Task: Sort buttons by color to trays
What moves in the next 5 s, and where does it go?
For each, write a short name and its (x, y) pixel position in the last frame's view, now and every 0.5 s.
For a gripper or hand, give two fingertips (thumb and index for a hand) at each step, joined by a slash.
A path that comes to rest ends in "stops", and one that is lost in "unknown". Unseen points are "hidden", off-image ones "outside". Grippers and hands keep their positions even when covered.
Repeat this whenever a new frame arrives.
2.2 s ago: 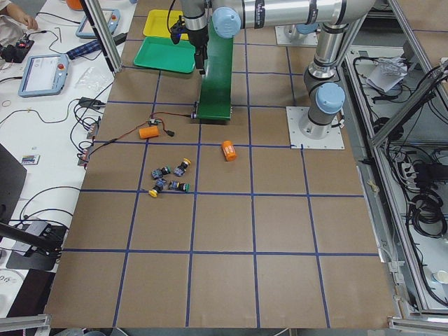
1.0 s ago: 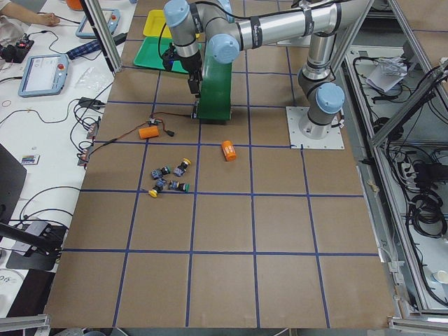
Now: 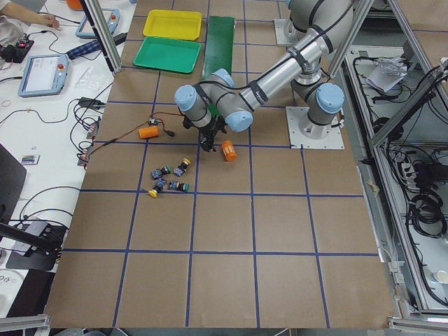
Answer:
orange cylinder with white print: (229, 150) (229, 150) (228, 148) (225, 143) (222, 132) (220, 116) (218, 100) hidden hidden hidden hidden
robot's left gripper: (215, 150)/(224, 133) (220, 153)/(233, 139) (223, 155)/(236, 142) (222, 153)/(229, 146) (210, 123)/(219, 118) (211, 98)/(220, 95) (209, 97)/(224, 92) (205, 109)/(214, 94) (173, 115)/(172, 97) (155, 127)/(152, 110) (149, 137)/(148, 121)

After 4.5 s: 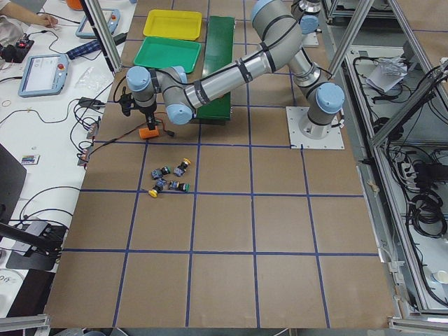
orange cylinder with white print: hidden hidden (217, 83) hidden hidden (219, 78) (219, 75) (219, 72) (219, 70) (219, 68) (219, 66)
plain orange cylinder: (148, 132) (148, 132) (151, 129) (160, 119) (181, 105) (208, 93) (213, 95) (217, 98) stops
robot's left gripper: (154, 128)/(152, 111) (149, 138)/(148, 121) (149, 139)/(149, 126) (152, 129)/(152, 120) (181, 109)/(185, 100) (207, 95)/(214, 88) (210, 94)/(219, 90) (214, 100)/(223, 96) (212, 101)/(223, 97) (201, 103)/(216, 92) (190, 134)/(193, 116)

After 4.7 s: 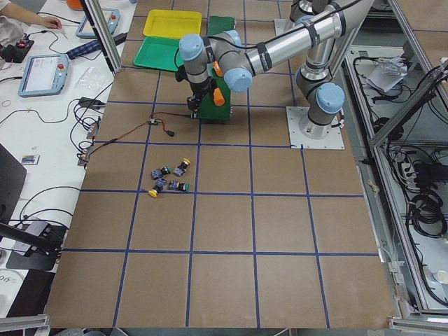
orange cylinder with white print: (219, 68) (219, 66) (220, 63) (220, 61) (220, 59) (220, 57) (220, 55) hidden hidden hidden hidden
plain orange cylinder: (218, 97) (218, 94) (218, 91) (218, 89) (218, 87) (218, 84) (218, 83) hidden hidden hidden hidden
yellow push button: (182, 167) (182, 167) (182, 167) (182, 167) (184, 161) (186, 154) (190, 145) (202, 126) (213, 108) (218, 98) (218, 97)
robot's left gripper: (199, 114)/(211, 100) (183, 142)/(184, 123) (175, 168)/(173, 151) (178, 176)/(175, 159) (180, 177)/(176, 161) (184, 172)/(181, 163) (190, 149)/(187, 140) (201, 117)/(202, 108) (208, 101)/(211, 93) (204, 102)/(210, 88) (175, 124)/(179, 107)

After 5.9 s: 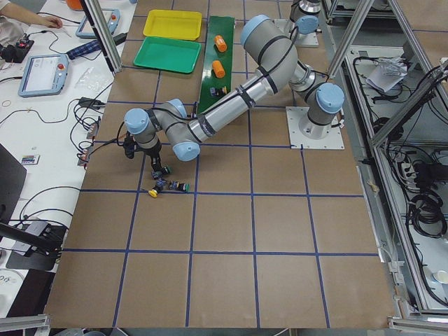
orange cylinder with white print: (221, 43) (221, 41) (221, 39) (221, 37) (221, 35) (221, 34) (221, 32) (222, 29) (222, 27) (222, 26) (222, 24)
plain orange cylinder: (218, 69) (219, 67) (219, 65) (219, 62) (219, 60) (219, 58) (219, 56) hidden hidden hidden hidden
yellow push button: (218, 91) (219, 88) (219, 86) (219, 83) (219, 81) (220, 79) (220, 76) (220, 74) (220, 71) (220, 69) (220, 67)
green push button: (161, 172) (162, 172) (162, 171) (163, 169) (167, 163) (170, 156) (178, 144) (201, 114) (217, 94) hidden hidden
robot's left gripper: (161, 168)/(159, 151) (164, 173)/(161, 156) (166, 173)/(163, 156) (168, 171)/(164, 154) (167, 176)/(164, 160) (167, 170)/(166, 164) (182, 146)/(182, 140) (210, 110)/(210, 105) (220, 99)/(221, 94) (214, 102)/(215, 91) (198, 122)/(198, 105)

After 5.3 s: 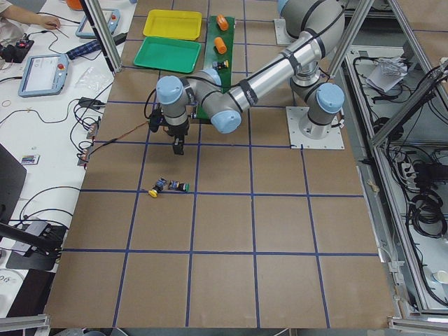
orange cylinder with white print: (222, 22) (222, 21) (223, 19) (223, 17) (223, 14) (223, 13) (223, 11) (220, 10) (220, 10) (219, 9) hidden
plain orange cylinder: (220, 45) (220, 43) (220, 41) (220, 39) (221, 37) (221, 35) (221, 32) (220, 31) (220, 29) stops
yellow push button: (221, 65) (221, 63) (221, 60) (221, 58) (221, 56) hidden hidden hidden hidden (222, 45) (222, 43)
green push button: hidden hidden (215, 86) (215, 83) (216, 81) (216, 79) (216, 77) hidden hidden (216, 69) (217, 67)
green push button: (179, 186) (179, 186) (179, 185) (180, 171) (184, 154) (202, 122) (216, 98) (218, 97) hidden hidden hidden
human hand: (54, 28)/(59, 28) (55, 28)/(61, 28) (55, 27)/(62, 27) outside outside outside outside (26, 15)/(31, 16) (25, 20)/(30, 21) (25, 24)/(30, 25) (25, 25)/(29, 27)
robot's left gripper: (180, 156)/(184, 138) (168, 189)/(174, 171) (175, 196)/(180, 180) (179, 187)/(181, 181) (185, 153)/(187, 146) (206, 113)/(207, 107) (216, 103)/(216, 98) (215, 103)/(216, 94) (195, 105)/(197, 89) (167, 138)/(168, 120) (155, 171)/(153, 152)
robot's right gripper: outside outside outside outside outside outside outside (219, 3)/outside (212, 24)/(213, 14) (213, 41)/(214, 31) (216, 45)/(218, 35)

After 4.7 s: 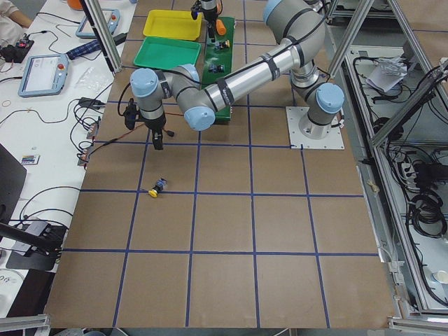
orange cylinder with white print: (218, 9) hidden hidden hidden hidden (216, 9) (216, 9) (216, 10) (214, 9) (210, 8) (207, 6)
plain orange cylinder: (220, 27) (221, 25) (221, 24) (221, 22) (221, 20) (221, 17) (221, 16) (221, 14) (222, 13) stops
yellow push button: (222, 45) (222, 43) (223, 41) (223, 40) (210, 25) (197, 12) (188, 10) (187, 13) (186, 16) (187, 18) (187, 21)
green push button: (216, 69) (217, 66) (217, 64) (217, 62) (217, 59) (218, 57) (218, 55) hidden hidden hidden hidden
green push button: hidden hidden (217, 86) (218, 84) (218, 81) (218, 79) (218, 76) hidden hidden hidden (219, 66)
yellow push button: (158, 188) (158, 188) (158, 188) (158, 188) (165, 177) (174, 165) (189, 136) (203, 114) (210, 102) (212, 98) (215, 94)
robot's left gripper: (161, 149)/(161, 130) (152, 175)/(149, 157) (158, 189)/(149, 172) (161, 194)/(150, 179) (167, 186)/(162, 181) (180, 169)/(178, 163) (195, 141)/(195, 134) (210, 114)/(210, 108) (217, 106)/(217, 101) (218, 102)/(217, 96) (208, 96)/(208, 81)
robot's right gripper: (214, 43)/(216, 33) (217, 46)/(218, 36) (220, 48)/(221, 39) (222, 47)/(223, 42) (215, 39)/(215, 34) (195, 18)/(196, 13) (186, 15)/(188, 11) (185, 18)/(187, 14) (185, 21)/(188, 16) (186, 22)/(191, 13) (190, 12)/(194, 4)

